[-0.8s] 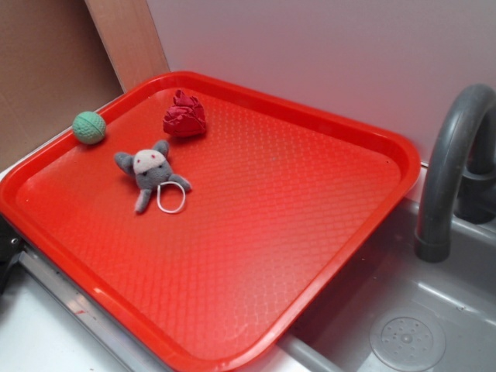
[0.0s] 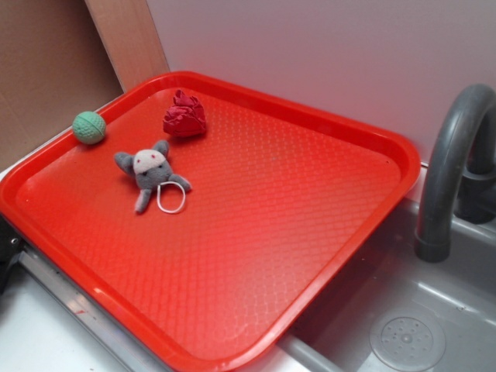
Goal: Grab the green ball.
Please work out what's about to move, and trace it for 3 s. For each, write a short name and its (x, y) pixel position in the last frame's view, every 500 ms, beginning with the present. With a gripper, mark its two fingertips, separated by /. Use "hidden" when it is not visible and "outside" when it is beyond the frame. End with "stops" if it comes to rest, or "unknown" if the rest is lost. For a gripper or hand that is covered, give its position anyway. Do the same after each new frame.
green ball: (89, 128) (89, 128) (89, 128) (89, 128) (89, 128) (91, 119) (91, 73)
robot's right gripper: outside outside/(39, 38) (17, 71)/(72, 45) (52, 104)/(95, 75) (65, 136)/(105, 113) (79, 143)/(113, 127) (88, 90)/(118, 78)

